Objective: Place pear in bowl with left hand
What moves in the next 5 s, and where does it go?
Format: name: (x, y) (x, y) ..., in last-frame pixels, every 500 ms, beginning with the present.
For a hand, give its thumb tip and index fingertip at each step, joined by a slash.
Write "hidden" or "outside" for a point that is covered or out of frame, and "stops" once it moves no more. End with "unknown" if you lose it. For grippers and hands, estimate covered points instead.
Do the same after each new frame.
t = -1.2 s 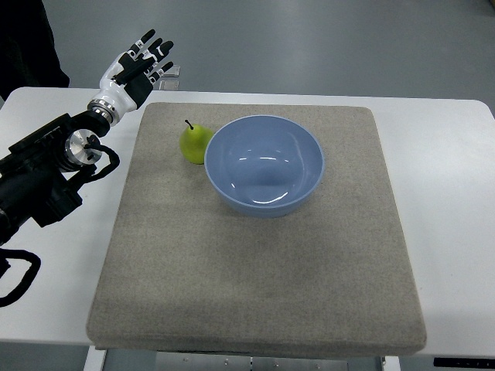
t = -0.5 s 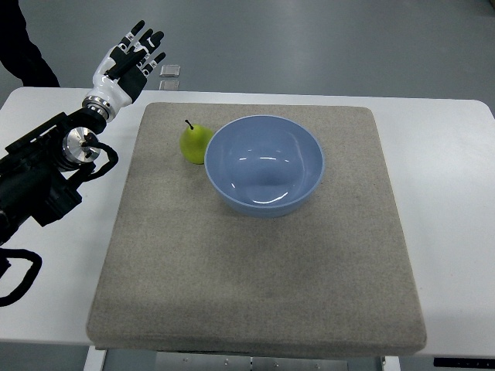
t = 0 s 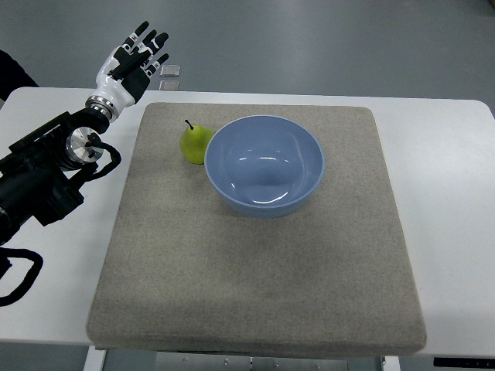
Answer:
green pear: (196, 144) (196, 144) (196, 144) (196, 144) (196, 144) (196, 144) (196, 144) (195, 149) (194, 153) (197, 145) (206, 114)
black and white robot hand: (167, 35)/(147, 22) (190, 43)/(171, 17) (205, 83)/(200, 37) (190, 128)/(211, 76) (178, 151)/(212, 100) (181, 159)/(216, 111) (183, 169)/(216, 123) (185, 170)/(213, 132) (188, 167)/(210, 138) (192, 159)/(213, 129) (200, 130)/(220, 96)

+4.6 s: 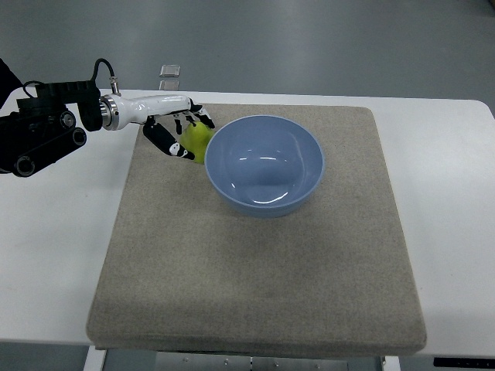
green pear: (198, 143) (209, 106) (243, 107) (270, 123) (275, 149) (272, 172) (270, 188) stops
black and white robot hand: (193, 158)/(214, 127) (202, 122)/(222, 88) (235, 124)/(258, 89) (260, 141)/(287, 106) (264, 165)/(292, 132) (261, 178)/(291, 142) (259, 164)/(292, 119) (243, 112)/(263, 60) (203, 66)/(199, 16) (162, 47)/(135, 11) (89, 30)/(56, 13)

